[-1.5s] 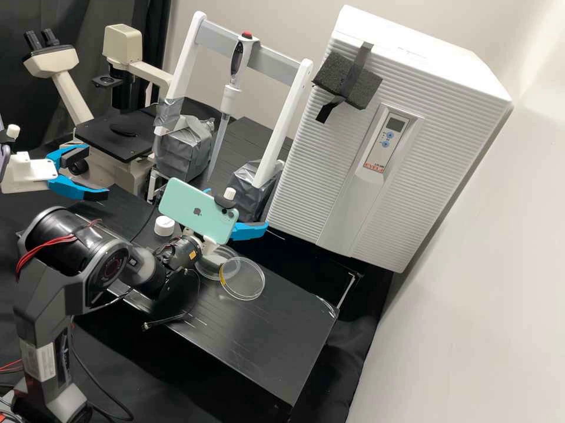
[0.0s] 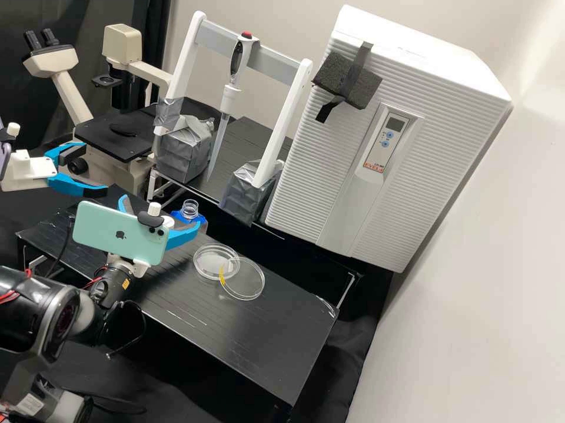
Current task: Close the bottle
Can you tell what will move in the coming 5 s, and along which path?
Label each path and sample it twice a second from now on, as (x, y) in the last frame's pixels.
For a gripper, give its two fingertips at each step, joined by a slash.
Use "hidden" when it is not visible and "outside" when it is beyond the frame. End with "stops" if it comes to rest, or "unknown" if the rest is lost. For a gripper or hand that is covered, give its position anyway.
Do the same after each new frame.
white bottle cap: (164, 226) (164, 226) (164, 226) (164, 226) (164, 226) (164, 226) (166, 226) (167, 226) (170, 222) (176, 212) (182, 202)
robot's right gripper: (201, 231)/(116, 200) (201, 240)/(118, 212) (181, 225)/(164, 219) (179, 220)/(162, 214) (177, 219)/(160, 213) (174, 215)/(157, 209) (202, 237)/(121, 211) (176, 221)/(159, 215) (176, 221)/(159, 215) (183, 210)/(167, 204) (198, 192)/(182, 186)

